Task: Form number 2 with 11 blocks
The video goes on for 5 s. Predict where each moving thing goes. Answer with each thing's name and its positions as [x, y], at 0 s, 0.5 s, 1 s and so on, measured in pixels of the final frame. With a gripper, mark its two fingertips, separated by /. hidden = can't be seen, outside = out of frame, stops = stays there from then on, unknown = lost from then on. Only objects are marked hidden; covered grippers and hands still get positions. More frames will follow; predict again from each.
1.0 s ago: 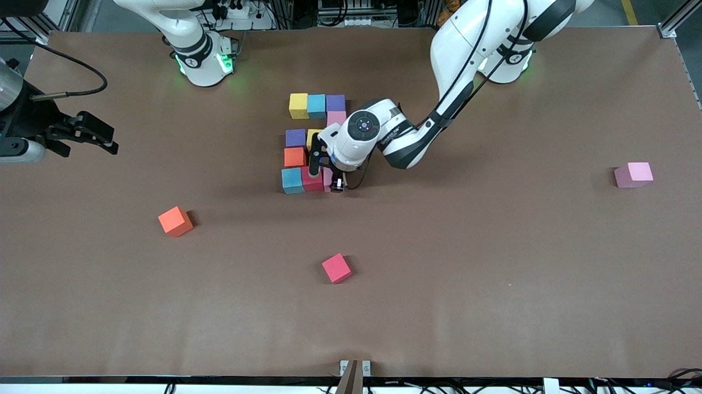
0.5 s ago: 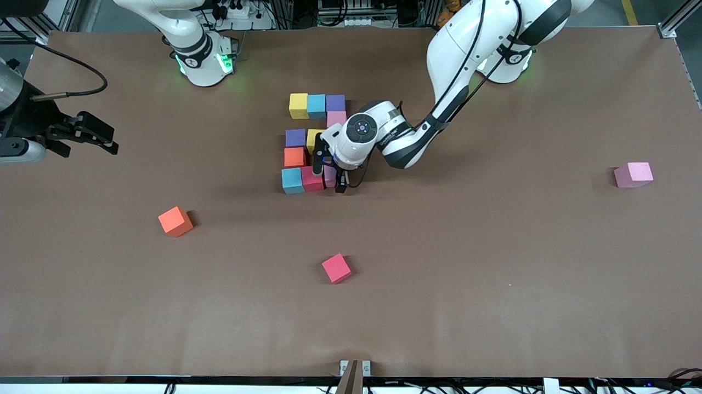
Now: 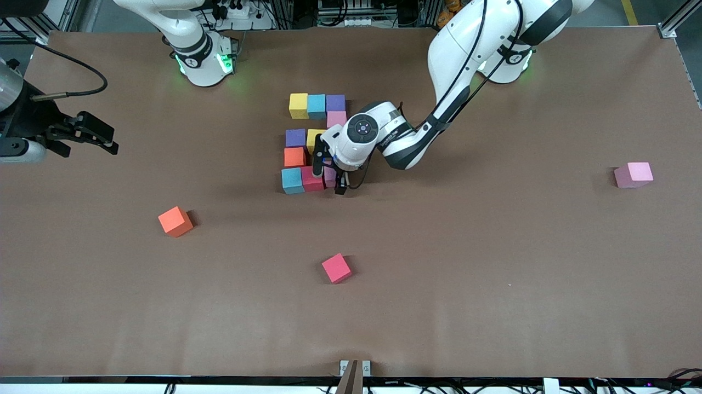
robot's left gripper: [338, 163]/[336, 188] [335, 165]/[334, 191] [333, 164]/[333, 190] [332, 163]/[332, 189] [331, 166]/[331, 192] [331, 167]/[332, 194] [324, 159]/[324, 186] [334, 143]/[333, 173] [374, 152]/[384, 187] [437, 185]/[464, 213] [520, 185]/[562, 196]

